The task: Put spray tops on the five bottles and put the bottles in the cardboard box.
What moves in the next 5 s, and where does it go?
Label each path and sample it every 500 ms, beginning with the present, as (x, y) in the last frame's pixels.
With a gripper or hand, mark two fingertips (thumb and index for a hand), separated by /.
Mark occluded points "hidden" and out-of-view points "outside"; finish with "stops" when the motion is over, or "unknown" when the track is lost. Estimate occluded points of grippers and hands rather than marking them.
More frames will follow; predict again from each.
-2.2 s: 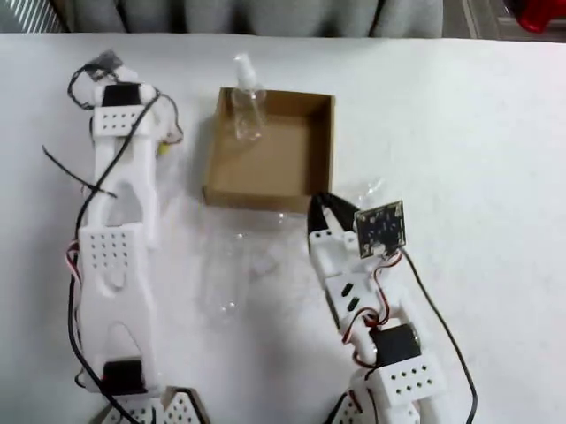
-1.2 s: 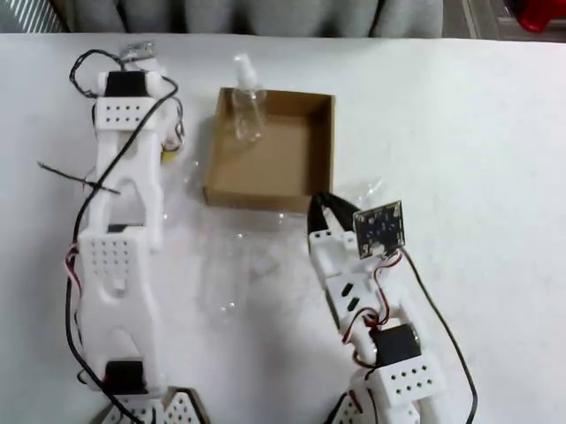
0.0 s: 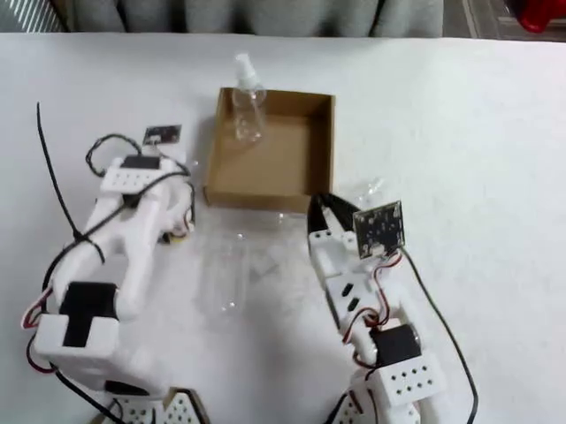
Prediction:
clear plastic bottle: (161, 184) (156, 180) (151, 176) (144, 185) (141, 190) (141, 190) (141, 190) (141, 190) (141, 190) (141, 191) (141, 197)
left gripper: (157, 208)/(175, 226) (139, 201)/(157, 217) (120, 194)/(138, 208) (89, 190)/(104, 195) (81, 184)/(95, 185) (90, 185)/(104, 185) (97, 190)/(113, 188) (103, 196)/(124, 184) (108, 204)/(136, 172) (112, 209)/(146, 164) (113, 208)/(145, 170)

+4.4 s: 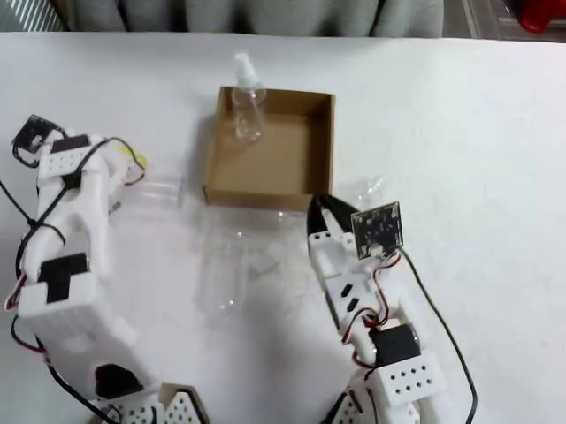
clear plastic bottle: (141, 190) (141, 196) (138, 197) (133, 192) (136, 195) (143, 204) (148, 208) stops
clear plastic bottle: (343, 215) (343, 215) (343, 215) (343, 215) (343, 215) (343, 215) (343, 215) (342, 215) (334, 217) (330, 218) (326, 218)
left gripper: (111, 209)/(146, 163) (113, 208)/(145, 169) (109, 201)/(142, 170) (103, 191)/(143, 170) (107, 190)/(154, 177) (115, 191)/(165, 179) (119, 191)/(166, 180) stops
right gripper: (316, 196)/(322, 194) (311, 196)/(317, 195) (317, 195)/(324, 193) (331, 205)/(338, 202) (344, 229)/(352, 226) (373, 240)/(381, 238) (377, 225)/(397, 223) (374, 219)/(402, 218) (361, 219)/(391, 217) (355, 220)/(385, 219) (352, 222)/(381, 222)

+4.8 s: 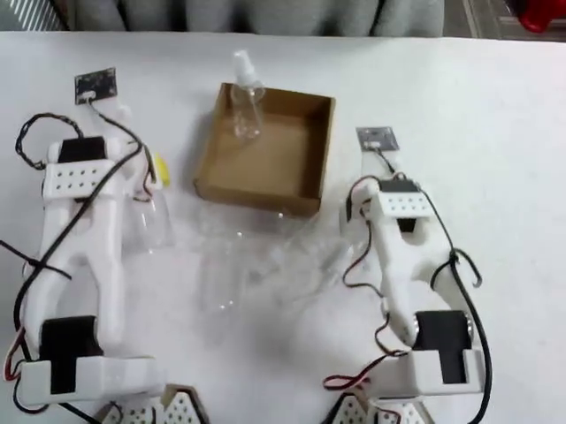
clear plastic bottle: (150, 211) (150, 211) (150, 211) (154, 210) (169, 207) (185, 203) (199, 202) (203, 212) (208, 209) (209, 203) (209, 204)
white spray top: (361, 233) (362, 232) (363, 231) (367, 222) (381, 184) (394, 147) (388, 107) (305, 60) (256, 93) (233, 117) (224, 94)
left gripper: (121, 193)/(167, 182) (121, 193)/(167, 182) (121, 193)/(167, 182) (125, 192)/(172, 182) (143, 189)/(195, 183) (162, 186)/(219, 185) (178, 185)/(238, 188) (183, 192)/(240, 202) (191, 185)/(242, 203) (195, 175)/(241, 197) (195, 175)/(243, 195)
right gripper: (350, 223)/(381, 222) (355, 222)/(381, 222) (360, 222)/(381, 223) (365, 214)/(383, 216) (374, 176)/(396, 178) (383, 139)/(408, 140) (372, 99)/(404, 98) (285, 50)/(331, 38) (235, 88)/(275, 69) (214, 114)/(249, 92) (203, 87)/(237, 63)

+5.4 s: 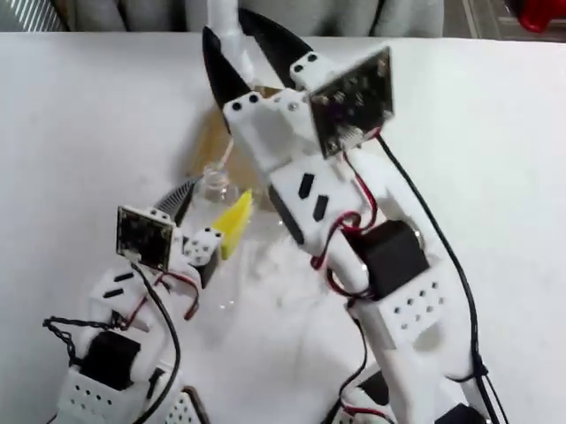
clear plastic bottle: (212, 207) (212, 207) (212, 207) (212, 207) (212, 208) (212, 208) (212, 208) (212, 208) (214, 207) (217, 199) (192, 157)
white spray top: (226, 46) (225, 47) (219, 80) (214, 133) (214, 164) (215, 164) (216, 164) (216, 163) (216, 163) (212, 160) (173, 125)
left gripper: (199, 177)/(251, 189) (199, 177)/(251, 189) (199, 178)/(251, 189) (197, 179)/(250, 190) (196, 180)/(250, 190) (196, 181)/(251, 190) (196, 182)/(251, 190) (196, 182)/(251, 190) (196, 179)/(251, 187) (195, 169)/(251, 176) (156, 127)/(221, 129)
right gripper: (206, 26)/(239, 9) (205, 29)/(238, 13) (201, 70)/(231, 53) (195, 129)/(226, 108) (195, 160)/(225, 137) (201, 161)/(221, 147) (207, 162)/(217, 157) (215, 161)/(223, 157) (310, 181)/(317, 177) (367, 201)/(374, 198) (381, 211)/(387, 209)

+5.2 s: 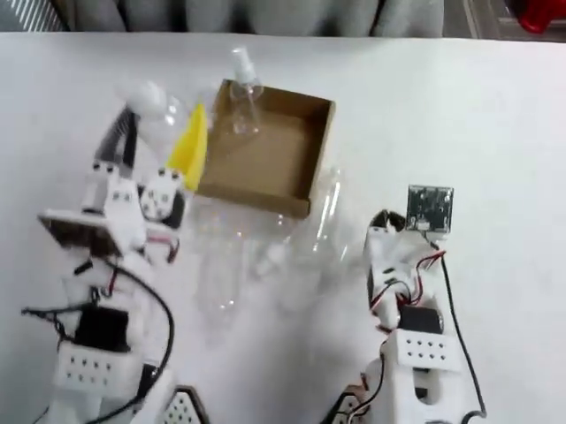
clear plastic bottle: (174, 132) (187, 104) (203, 107) (215, 106) (224, 112) (226, 117) (226, 119) (228, 123) (229, 125) (229, 129) (228, 134)
white spray top: (149, 102) (175, 65) (193, 70) (209, 69) (219, 75) (220, 81) (220, 83) (223, 87) (225, 89) (225, 93) (225, 100)
left gripper: (131, 103)/(201, 103) (162, 72)/(217, 73) (181, 79)/(229, 81) (199, 79)/(241, 84) (210, 87)/(249, 89) (210, 91)/(249, 94) (210, 93)/(249, 95) (213, 97)/(253, 100) (214, 100)/(255, 102) (214, 101)/(258, 105) (213, 104)/(262, 109)
human hand: outside outside outside (138, 410)/(137, 396) (153, 374)/(133, 409) (156, 388)/(136, 413) (156, 395)/(137, 416) (156, 398)/(140, 418) (153, 400)/(140, 419) (148, 402)/(137, 420) (143, 406)/(131, 421)

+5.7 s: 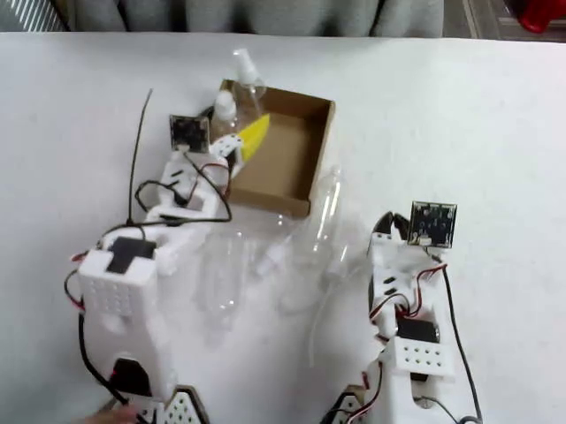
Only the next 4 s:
clear plastic bottle: (225, 277) (225, 277) (225, 277) (225, 277) (225, 277) (225, 277) (214, 273) (174, 257) (132, 238)
left gripper: (212, 107)/(269, 114) (199, 114)/(262, 122) (171, 131)/(201, 135) (157, 161)/(163, 162) (196, 224)/(206, 225) (226, 264)/(244, 270) (201, 264)/(226, 276) (155, 251)/(185, 259) (114, 245)/(145, 245)

